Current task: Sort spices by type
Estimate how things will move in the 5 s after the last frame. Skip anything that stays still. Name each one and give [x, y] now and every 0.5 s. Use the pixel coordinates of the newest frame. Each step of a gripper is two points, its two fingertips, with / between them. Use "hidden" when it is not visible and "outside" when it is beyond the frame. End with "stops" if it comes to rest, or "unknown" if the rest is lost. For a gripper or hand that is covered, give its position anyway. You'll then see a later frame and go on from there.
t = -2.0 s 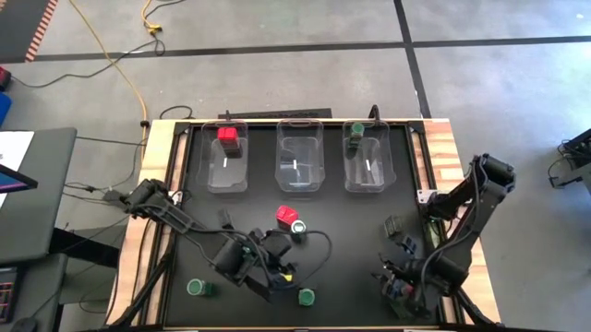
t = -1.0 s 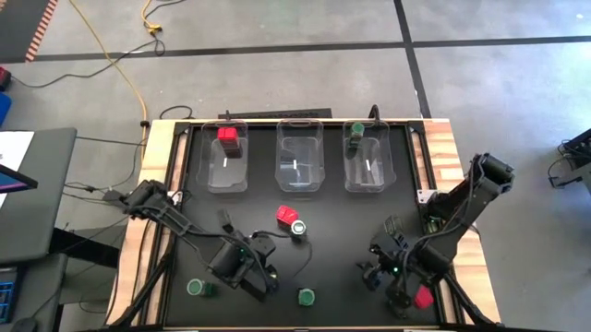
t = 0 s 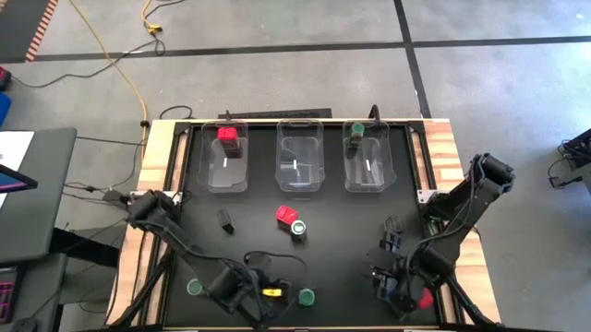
robot's left gripper: [269, 287]/[286, 290] [279, 293]/[296, 296] [269, 290]/[286, 295] [221, 280]/[240, 284] [193, 272]/[209, 284] [185, 253]/[195, 268] [197, 270]/[201, 288] [195, 277]/[195, 298] stops
robot's right gripper: [363, 276]/[368, 255] [369, 280]/[373, 259] [368, 279]/[372, 257] [367, 276]/[370, 255] [358, 274]/[364, 253] [348, 264]/[358, 248] [343, 257]/[355, 244] stops

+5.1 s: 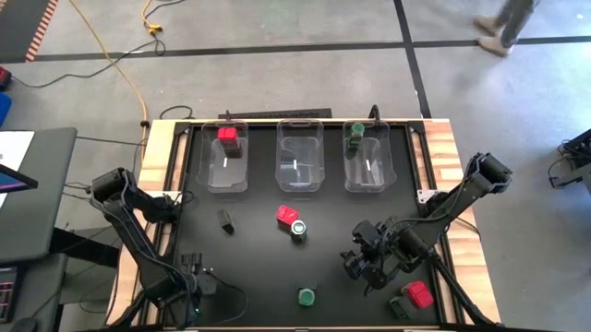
green-lidded spice jar: hidden hidden hidden [299, 174] [319, 161] [320, 161] [320, 160] [321, 159] [325, 156] [340, 147] [343, 150]
robot's left gripper: [198, 279]/[196, 298] [201, 278]/[200, 291] [250, 222]/[251, 235] [292, 172]/[296, 183] [313, 157]/[316, 169] [316, 154]/[318, 166] [315, 156]/[316, 167] [315, 153]/[317, 169] [316, 150]/[320, 172] [304, 139]/[311, 162] [313, 135]/[322, 156]
robot's right gripper: [340, 255]/[353, 242] [342, 255]/[354, 242] [365, 232]/[375, 217] [379, 187]/[384, 174] [352, 172]/[355, 156] [324, 170]/[325, 153] [317, 172]/[318, 158] [317, 169]/[318, 158] [317, 169]/[318, 158] [346, 161]/[349, 150] [348, 167]/[350, 157]

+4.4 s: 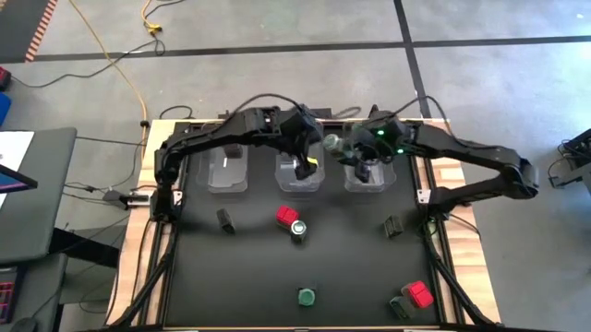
robot's left gripper: [310, 142]/[316, 165] [309, 135]/[317, 158] [322, 137]/[333, 153] [329, 144]/[338, 164] [334, 142]/[341, 165] [336, 147]/[342, 169] [337, 148]/[342, 171] [339, 147]/[342, 167] [340, 149]/[344, 167] [345, 156]/[347, 168] [345, 156]/[347, 168]
robot's right gripper: [339, 162]/[341, 151] [351, 166]/[353, 156] [338, 168]/[339, 157] [341, 164]/[342, 153] [337, 170]/[337, 159] [332, 173]/[331, 161] stops

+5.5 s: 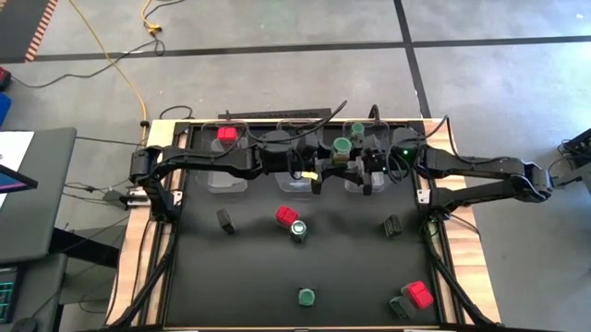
green-lidded spice jar: [341, 154] [339, 149] [335, 154] [331, 159] [328, 163] [328, 163] [328, 163] [329, 162] [348, 156] [364, 149] [366, 146]
robot's left gripper: [345, 155]/[346, 167] [343, 151]/[345, 162] [333, 162]/[334, 174] [331, 162]/[333, 174] [331, 162]/[333, 174] [331, 162]/[333, 174] [331, 160]/[333, 172] [329, 161]/[333, 174] [328, 158]/[331, 175] [313, 158]/[315, 176] [303, 159]/[305, 177]
robot's right gripper: [331, 172]/[330, 158] [340, 178]/[341, 159] [350, 158]/[353, 141] [336, 165]/[333, 140] [330, 173]/[325, 150] [328, 173]/[324, 156] [328, 173]/[325, 160] [329, 174]/[326, 161] [348, 163]/[347, 151] [372, 151]/[374, 141] [367, 149]/[368, 139]

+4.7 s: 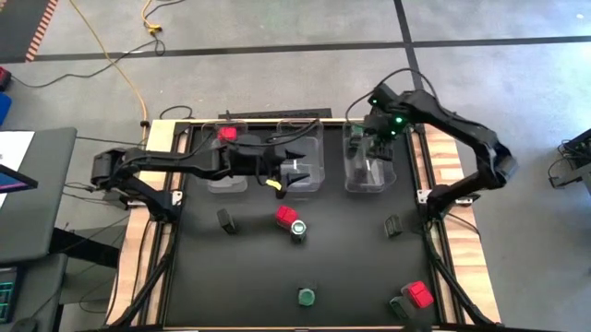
robot's right gripper: [371, 151]/[373, 141] [367, 146]/[368, 136] [369, 141]/[371, 131] [369, 143]/[371, 134] [368, 142]/[371, 132] [368, 142]/[371, 132] [369, 142]/[372, 132] [369, 142]/[372, 131] [369, 140]/[373, 129] [375, 133]/[383, 123] [376, 131]/[387, 123]

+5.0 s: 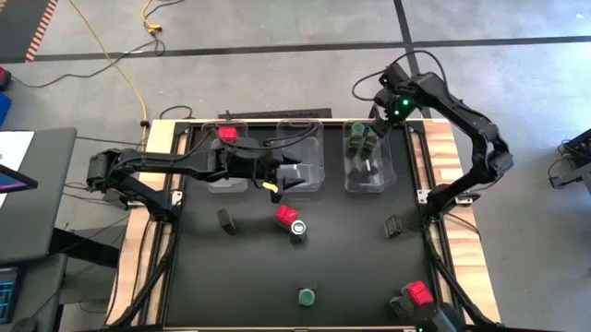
robot's left gripper: [303, 164]/[305, 181] [298, 163]/[299, 181] [288, 159]/[290, 178] stops
robot's right gripper: [376, 131]/[387, 123] [368, 138]/[378, 130] [367, 142]/[370, 141] [369, 144]/[369, 144] [374, 141]/[374, 141] [376, 138]/[376, 138] [380, 138]/[381, 138] [372, 148]/[373, 148] [369, 174]/[369, 174] [368, 185]/[368, 185] [368, 186]/[368, 186]

